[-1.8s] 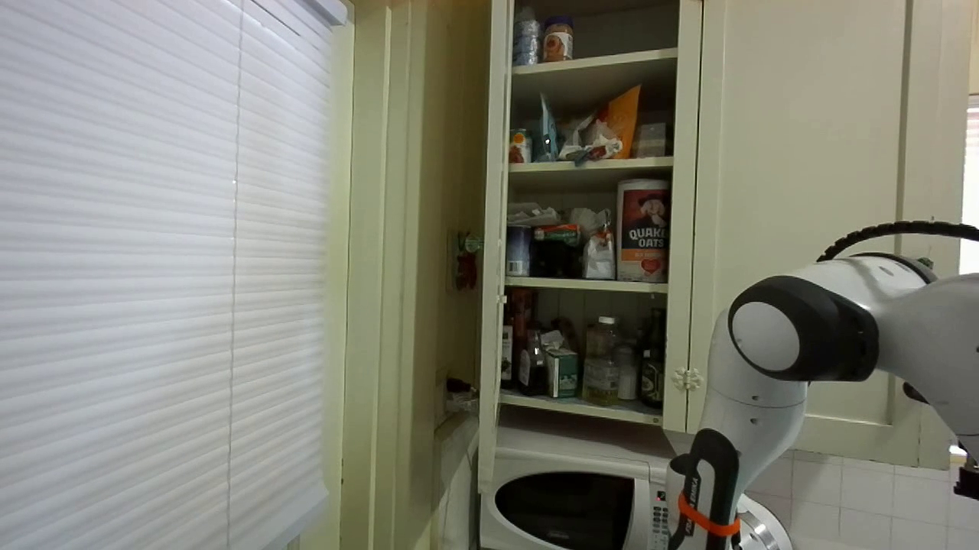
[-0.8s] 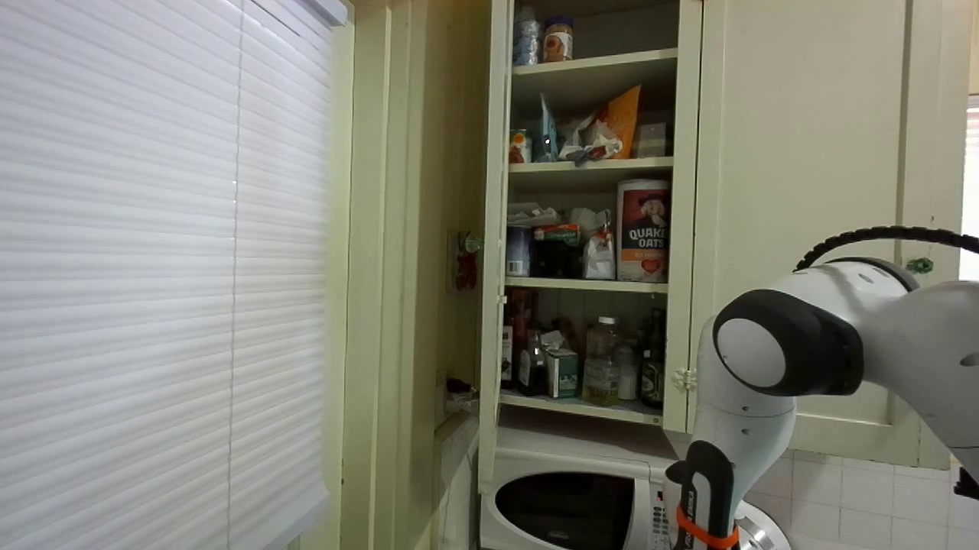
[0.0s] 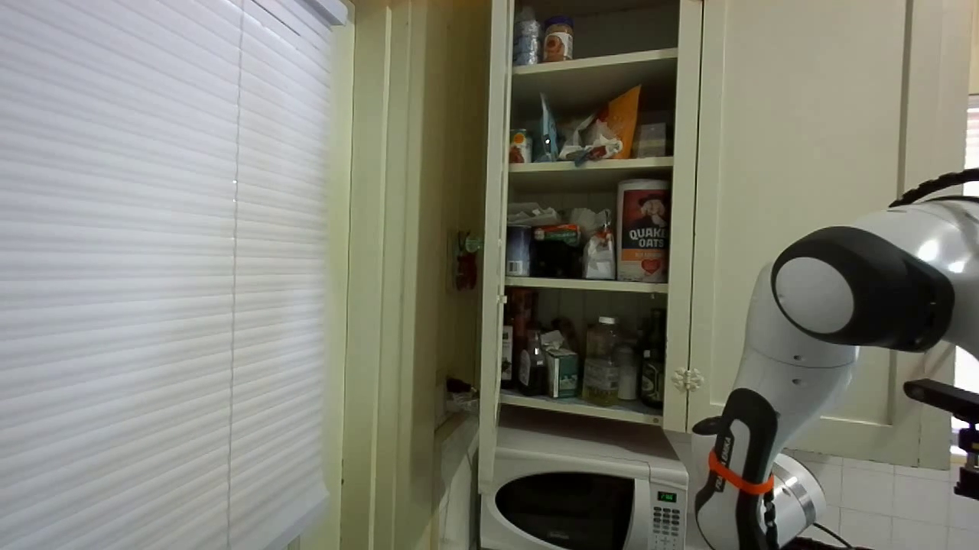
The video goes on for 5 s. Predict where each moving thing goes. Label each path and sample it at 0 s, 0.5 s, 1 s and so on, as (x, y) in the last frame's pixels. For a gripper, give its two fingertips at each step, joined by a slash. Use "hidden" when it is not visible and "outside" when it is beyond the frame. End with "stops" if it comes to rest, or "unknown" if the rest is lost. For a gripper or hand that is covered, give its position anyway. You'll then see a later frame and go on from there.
gripper: outside outside outside outside outside outside outside outside outside outside outside/(760, 537)

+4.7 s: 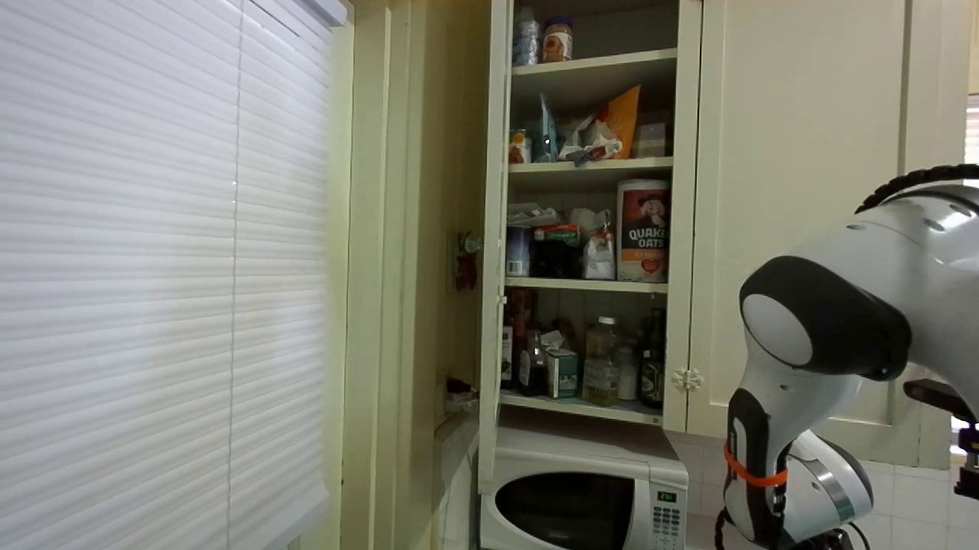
gripper: outside/(778, 543) outside/(774, 546) outside outside outside outside/(821, 548) outside outside outside/(787, 548) outside outside

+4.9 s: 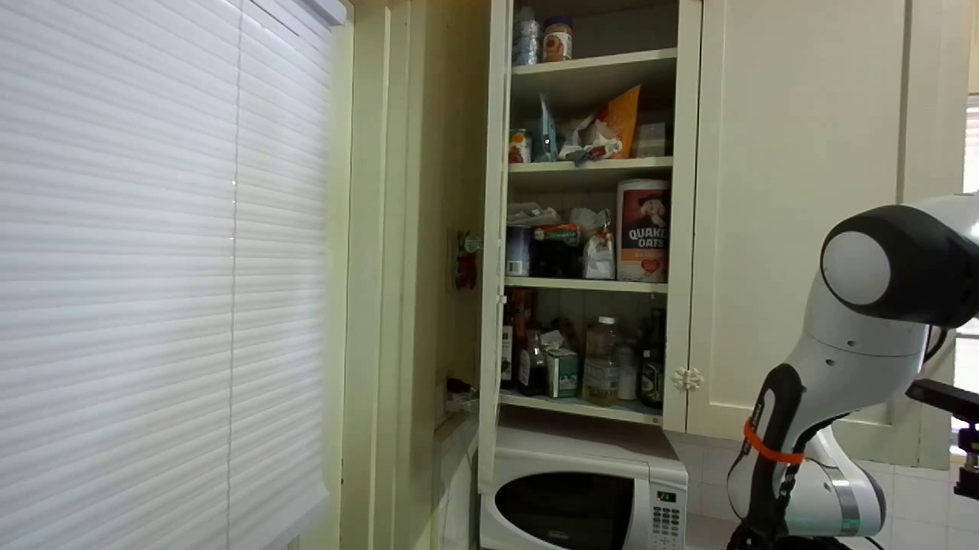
gripper: outside outside outside/(776, 548) outside/(758, 537) outside outside outside outside outside outside outside

